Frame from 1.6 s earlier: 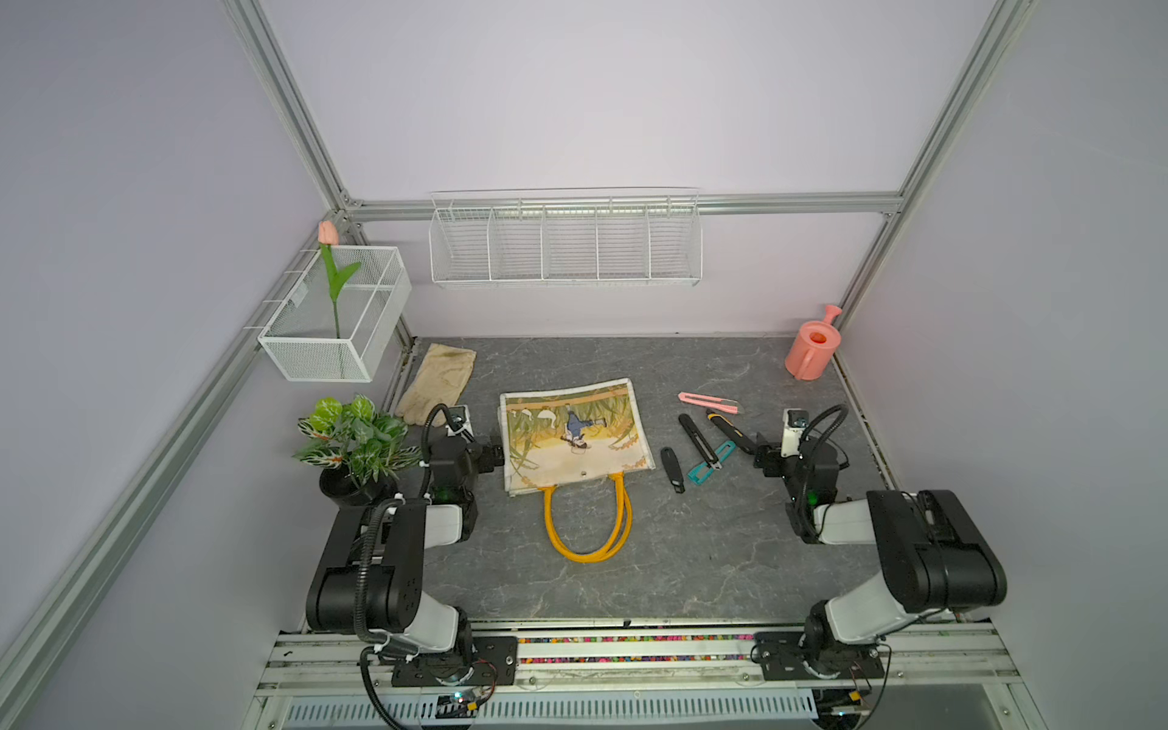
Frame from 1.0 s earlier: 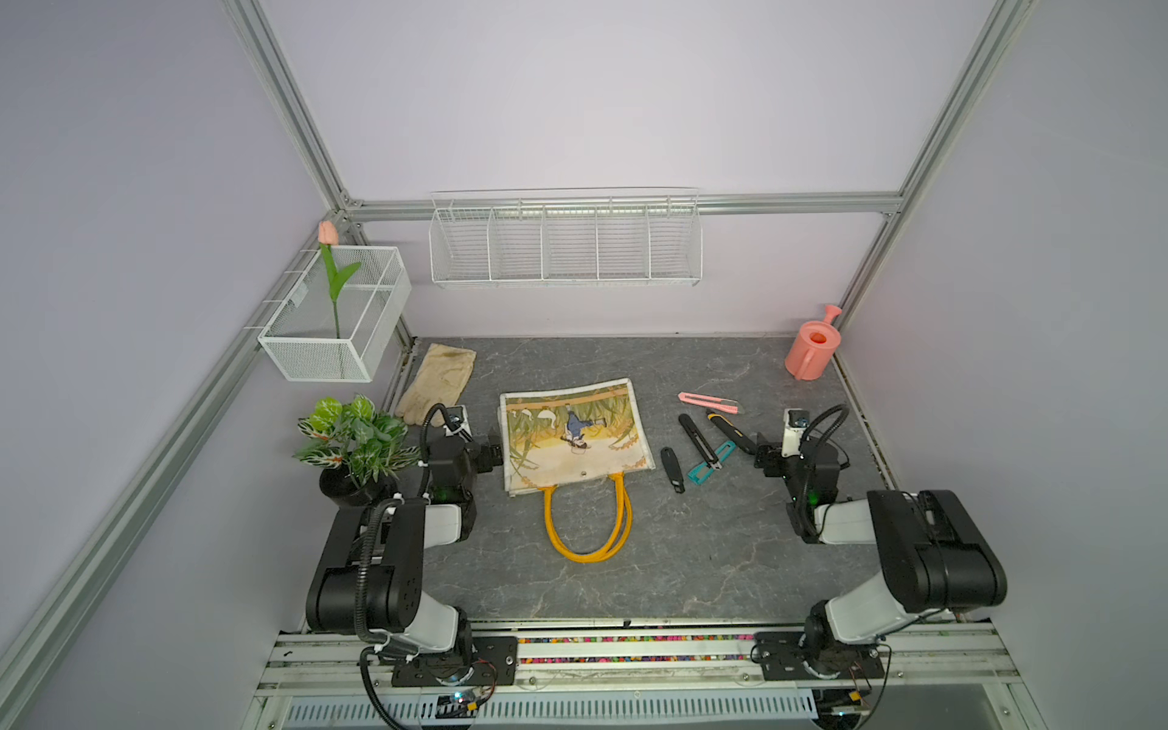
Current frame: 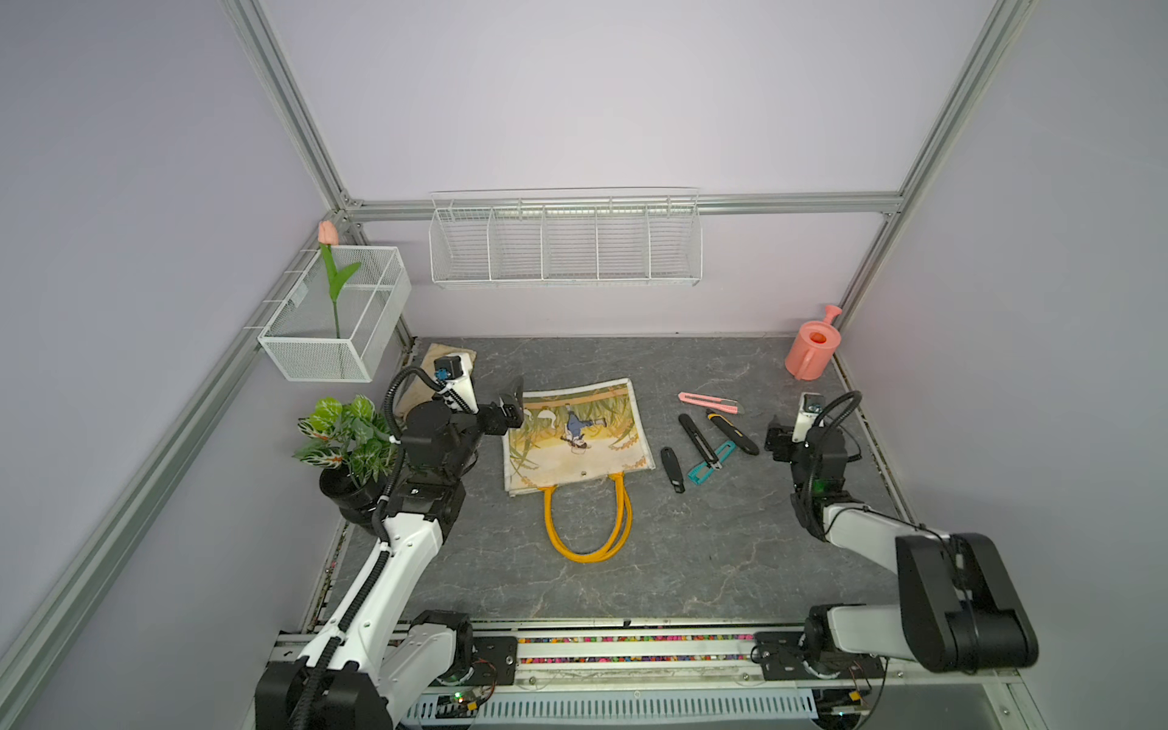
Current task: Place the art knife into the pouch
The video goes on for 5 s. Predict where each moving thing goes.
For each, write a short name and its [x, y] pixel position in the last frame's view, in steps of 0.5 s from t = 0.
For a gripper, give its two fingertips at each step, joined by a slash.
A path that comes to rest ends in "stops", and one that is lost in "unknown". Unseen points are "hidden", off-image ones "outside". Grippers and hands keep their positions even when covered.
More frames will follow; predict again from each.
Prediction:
cream tote bag with yellow handles: [577, 447] [577, 447] [577, 447] [577, 447] [577, 447] [577, 446] [582, 447] [601, 454] stops
robot's left gripper: [474, 379]/[520, 380] [516, 384]/[549, 385] [557, 424]/[601, 435] [584, 485]/[626, 505] [597, 514]/[627, 527] [605, 524]/[616, 529] [620, 490]/[622, 491] [626, 424]/[628, 425] stops
robot's right gripper: [775, 418]/[817, 422] [772, 363]/[815, 369] [735, 393]/[769, 400] [733, 409]/[768, 416] [734, 423]/[768, 431] [734, 433]/[768, 441] [713, 449]/[746, 454] [674, 465]/[703, 471] [642, 479]/[672, 482] [648, 466]/[680, 476] [642, 464]/[662, 472]

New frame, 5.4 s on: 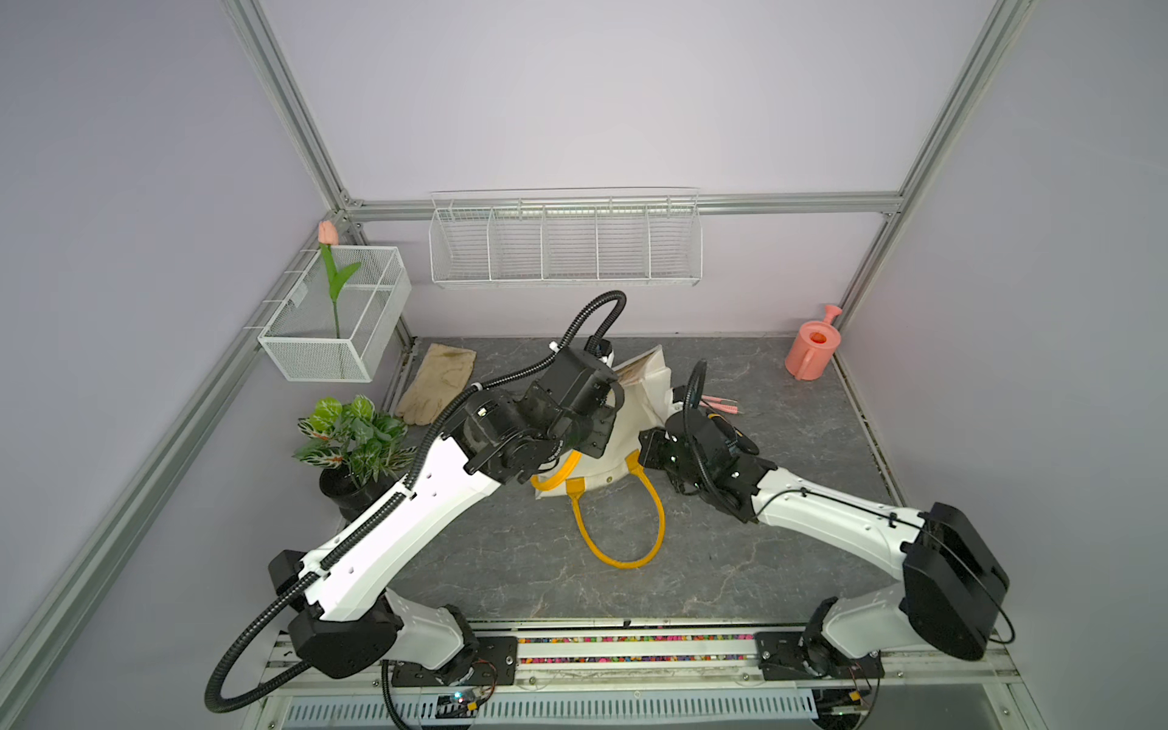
cream tote bag with yellow handles: [602, 438] [600, 433] [594, 483] [590, 501] [595, 483] [599, 478] [600, 480] [599, 436] [610, 429] [604, 425] [608, 418]
robot's left gripper: [594, 414]/[597, 415] [551, 394]/[554, 395] [517, 387]/[550, 394] [552, 414]/[585, 424] [579, 461]/[615, 477] [593, 484]/[628, 497] [595, 487]/[596, 487] [594, 451]/[595, 451] [605, 437]/[607, 438] [600, 436]/[601, 436] [531, 439]/[532, 439]
robot's right gripper: [640, 435]/[642, 435] [652, 427]/[655, 427] [640, 456]/[642, 455] [630, 453]/[632, 452] [633, 432]/[635, 432] [635, 436]/[637, 436] [637, 438]/[639, 438] [633, 453]/[662, 451] [637, 451]/[664, 450] [646, 444]/[647, 444] [698, 429]/[699, 429]

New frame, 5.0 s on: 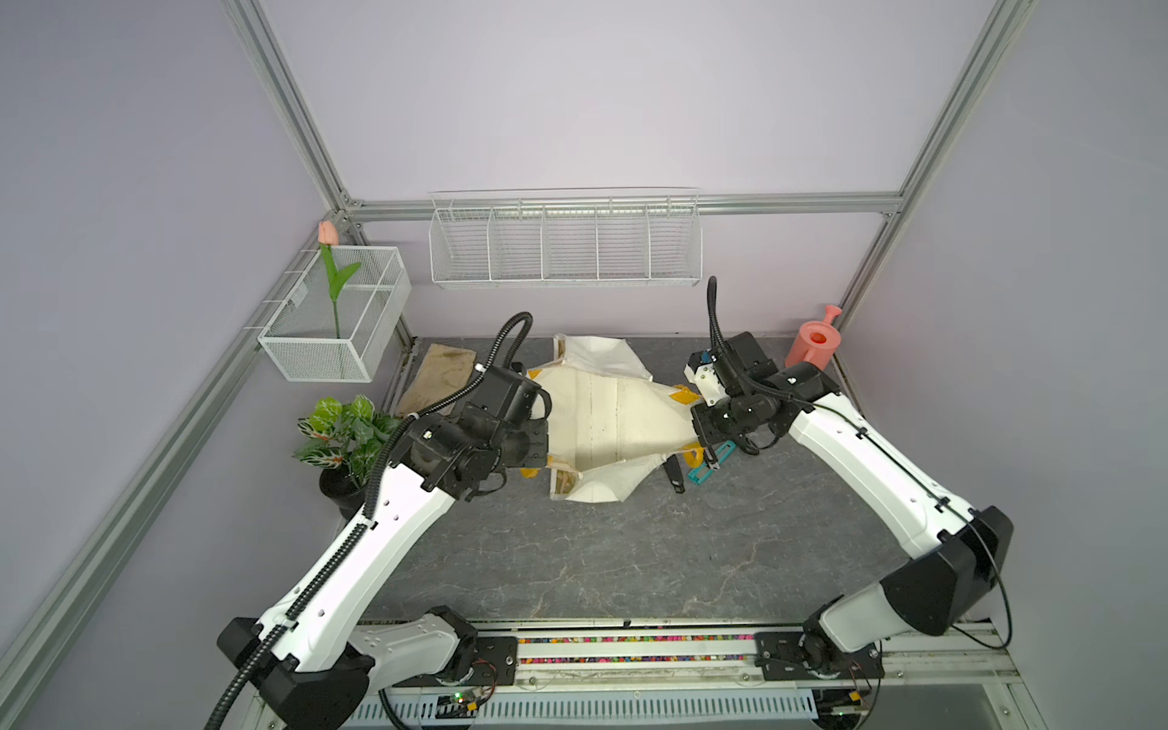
cream tote bag with yellow handles: [608, 418] [619, 453] [618, 461] [612, 449] [607, 450] [604, 443] [600, 443] [610, 443] [617, 453] stops
robot's left gripper: [531, 439]/[532, 439] [540, 459]/[542, 459] [551, 467]/[552, 467] [552, 464]/[554, 464] [553, 460]/[555, 460] [554, 456]/[556, 456] [536, 446]/[537, 446] [524, 443]/[525, 442] [534, 417]/[543, 416] [541, 410]/[563, 408] [555, 466]/[585, 467]
robot's right gripper: [698, 429]/[699, 429] [703, 457]/[705, 456] [689, 434]/[713, 420] [632, 408]/[655, 390] [598, 459]/[617, 446] [578, 501]/[595, 487] [595, 507]/[613, 492] [626, 500]/[645, 484] [619, 510]/[640, 494] [607, 491]/[629, 476] [604, 443]/[629, 429]

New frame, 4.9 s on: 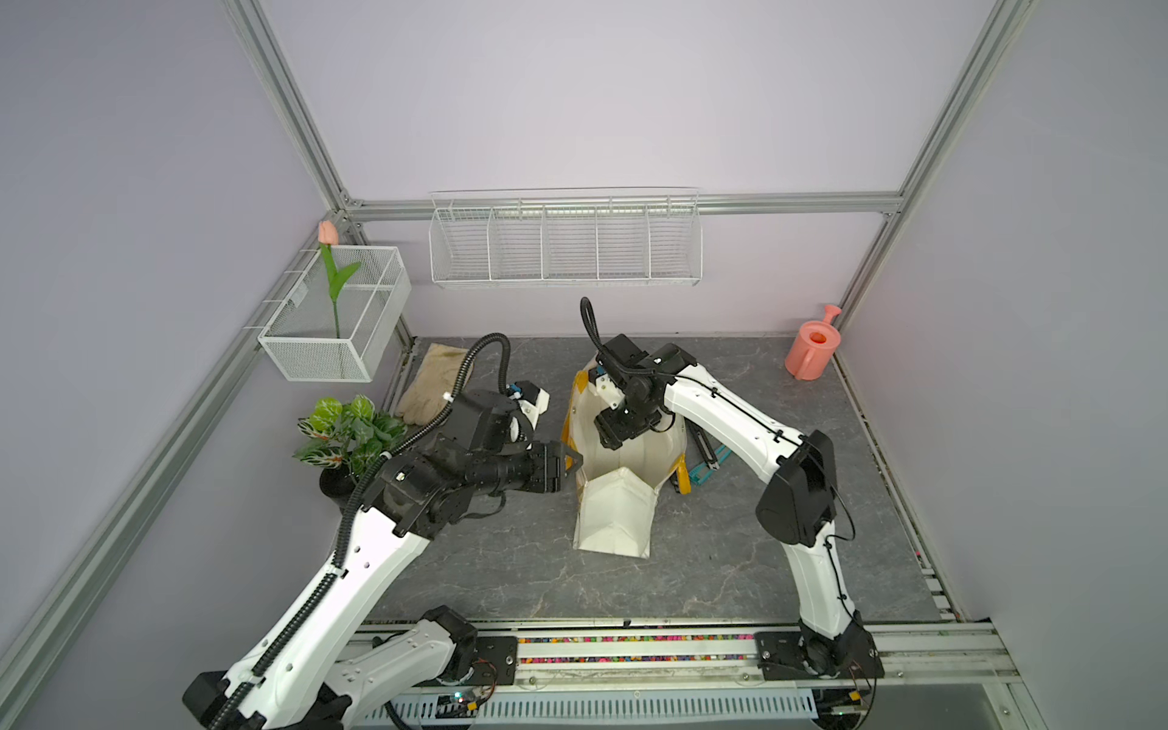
black and yellow utility knife: hidden hidden [732, 433] [732, 433] [732, 433] [732, 433] [734, 432] [735, 431] [739, 414] [712, 370] [639, 392]
robot's left gripper: [552, 459]/[581, 460] [561, 479]/[594, 478] [547, 428]/[584, 423] [557, 419]/[588, 417] [576, 426]/[580, 426] [581, 428]/[582, 428] stops
robot's right gripper: [604, 445]/[629, 431] [606, 444]/[631, 429] [621, 412]/[650, 394] [712, 395]/[752, 392] [717, 421]/[751, 426] [719, 424]/[751, 424] [718, 433]/[747, 433] [728, 436]/[742, 436] [731, 438]/[745, 437] [704, 372]/[719, 368] [630, 398]/[643, 392]

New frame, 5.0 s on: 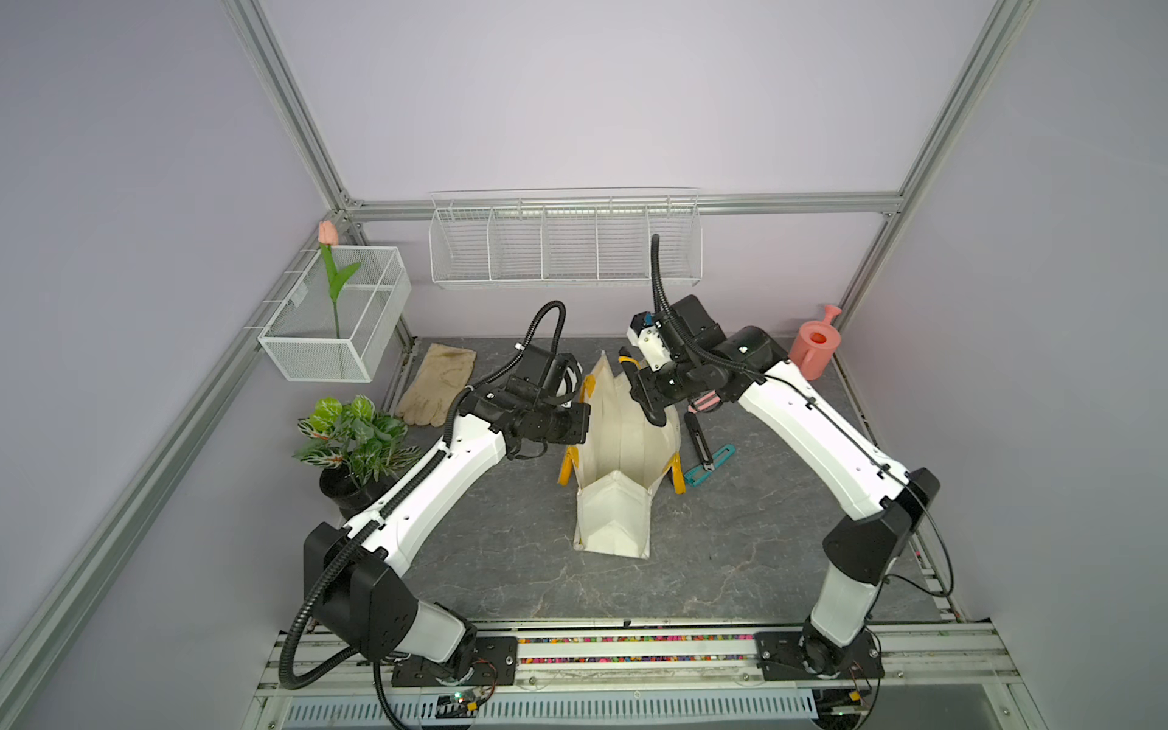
black and yellow utility knife: [641, 389] [622, 433] [620, 455] [614, 472] [609, 479] stops
robot's right gripper: [633, 394]/[647, 389] [615, 439]/[628, 434] [614, 463]/[625, 456] [612, 476]/[627, 467] [607, 440]/[633, 426] [701, 391]/[742, 385] [711, 429]/[745, 432] [691, 434]/[719, 436] [690, 438]/[711, 437] [695, 449]/[713, 446] [700, 446]/[710, 445]

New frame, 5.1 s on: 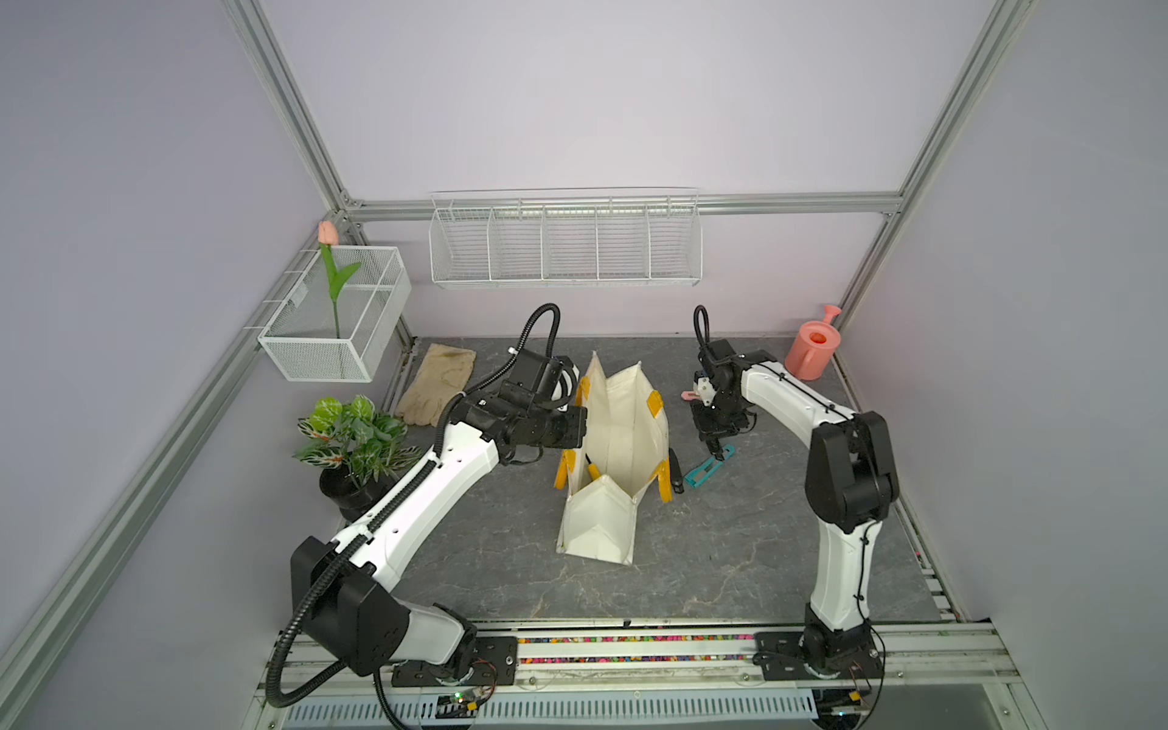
long black utility knife with silver tip: [706, 431] [690, 367] [631, 391] [615, 424] [609, 451] [592, 465] [586, 465] [605, 460] stops
robot's right gripper: [702, 438]/[713, 437] [685, 379]/[697, 375] [628, 402]/[639, 397] [614, 440]/[624, 435] [611, 461]/[621, 456] [602, 459]/[627, 448] [651, 402]/[691, 389] [683, 450]/[718, 446] [675, 455]/[709, 452] [670, 470]/[702, 466] [665, 474]/[695, 468]

